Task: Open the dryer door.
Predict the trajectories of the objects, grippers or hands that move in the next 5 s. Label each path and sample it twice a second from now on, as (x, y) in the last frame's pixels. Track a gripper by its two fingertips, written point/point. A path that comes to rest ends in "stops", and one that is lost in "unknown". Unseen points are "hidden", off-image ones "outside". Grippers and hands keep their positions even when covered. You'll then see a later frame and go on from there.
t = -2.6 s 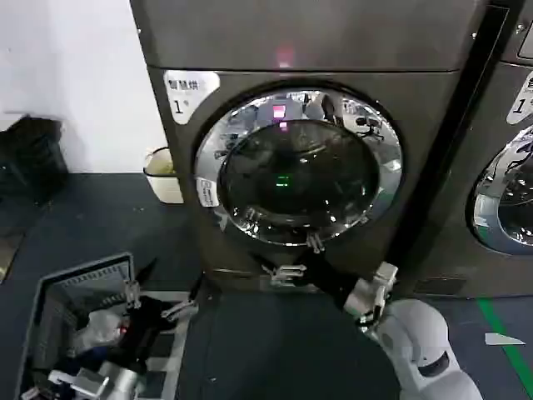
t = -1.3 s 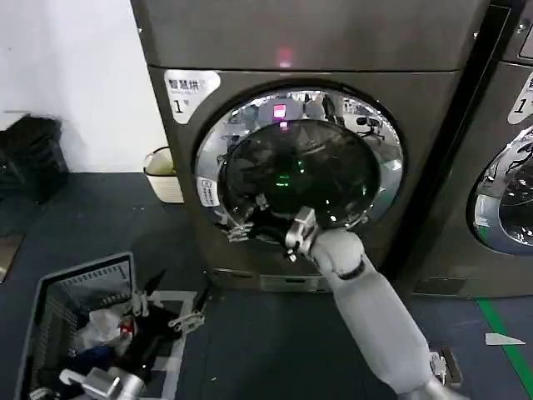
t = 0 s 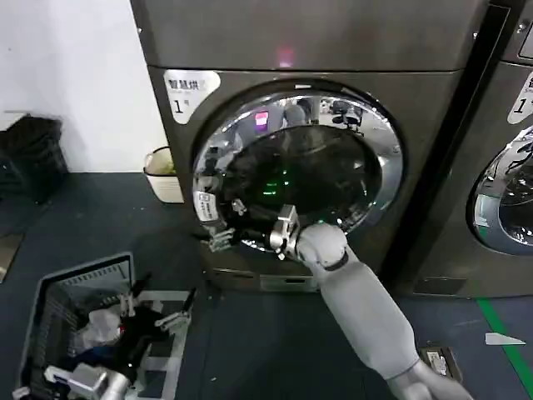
round glass dryer door with chrome rim: (297, 173) (297, 184) (297, 195) (300, 203) (306, 211) (311, 218) (313, 219) (322, 229) (353, 241) (397, 250) (440, 260)
left gripper: (151, 273)/(195, 288) (137, 262)/(180, 277) (123, 252)/(164, 265) (133, 240)/(171, 254) (160, 226)/(193, 242) (186, 212)/(214, 230) (222, 213)/(246, 235) (257, 224)/(276, 254) (296, 237)/(316, 274) (339, 248)/(362, 288) (381, 259)/(408, 302)
right gripper: (191, 235)/(221, 198) (198, 262)/(222, 217) (205, 288)/(223, 237) (225, 309)/(236, 254) (254, 326)/(256, 270) (283, 343)/(277, 286) (342, 318)/(340, 267) (433, 278)/(448, 247) outside outside outside

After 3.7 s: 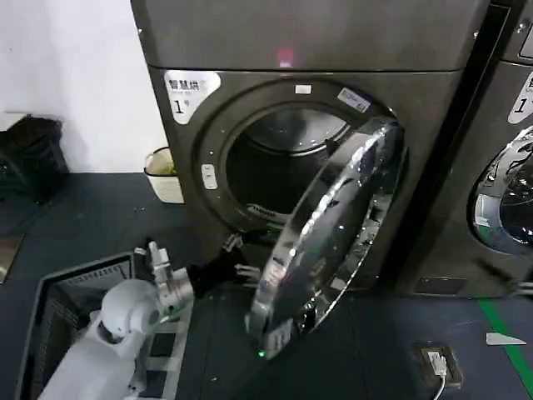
round glass dryer door with chrome rim: (327, 236) (371, 245) (414, 254) (457, 263) (471, 256) (484, 249) (493, 241) (496, 234) stops
left gripper: (271, 231)/(288, 265) (313, 242)/(334, 279) (356, 252)/(380, 293) (398, 263)/(426, 308) (426, 257)/(456, 301) (453, 251)/(485, 294) (446, 239)/(476, 279) (433, 231)/(462, 269) (438, 231)/(470, 270) (438, 229)/(473, 270) (393, 221)/(423, 264)

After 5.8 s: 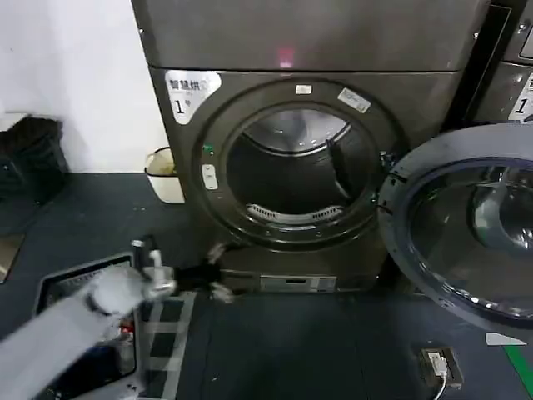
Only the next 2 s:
left gripper: (249, 246)/(254, 290) (146, 272)/(150, 309) (101, 291)/(93, 329) (81, 300)/(68, 339) (68, 303)/(54, 340)

